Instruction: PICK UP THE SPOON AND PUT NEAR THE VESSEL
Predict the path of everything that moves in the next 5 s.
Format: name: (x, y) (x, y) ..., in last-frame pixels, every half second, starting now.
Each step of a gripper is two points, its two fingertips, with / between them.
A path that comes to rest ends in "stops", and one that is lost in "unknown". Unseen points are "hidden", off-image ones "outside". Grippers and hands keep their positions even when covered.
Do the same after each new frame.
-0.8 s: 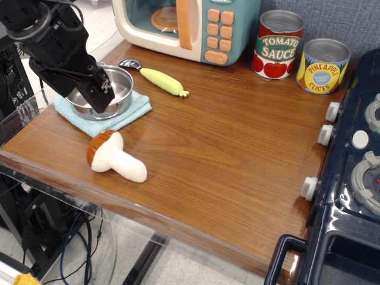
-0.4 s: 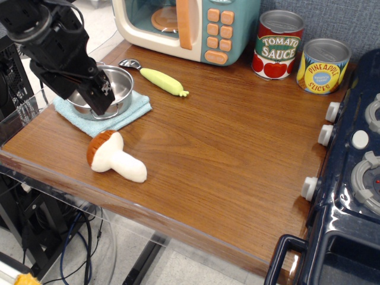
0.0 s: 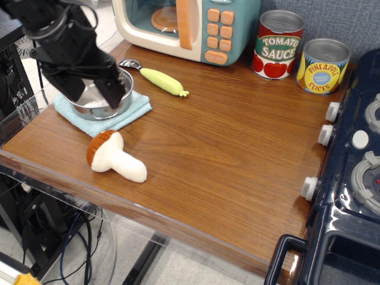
spoon with yellow-green handle: (156, 78) (156, 78) (156, 78) (156, 78) (156, 78) (156, 78) (157, 78) (158, 73) (158, 55) (196, 56) (245, 114)
black robot gripper: (75, 100)/(116, 107) (90, 75)/(132, 70) (124, 55)/(161, 39) (154, 78)/(182, 59) (163, 87)/(188, 70) (164, 91)/(186, 77) (164, 92)/(182, 82) (165, 88)/(180, 79) (165, 72)/(181, 62) (196, 76)/(217, 67) (233, 135)/(262, 134)

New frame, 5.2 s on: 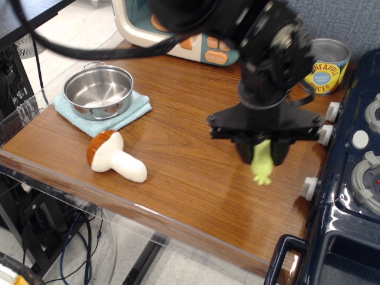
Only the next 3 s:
spoon with yellow-green handle: (264, 142) (254, 177) (251, 188) stops
black robot gripper: (247, 163)/(278, 165) (233, 195)/(261, 202) (226, 205)/(258, 212) (216, 188)/(265, 196) (217, 144)/(269, 148) (217, 127)/(271, 129) (217, 127)/(271, 129)

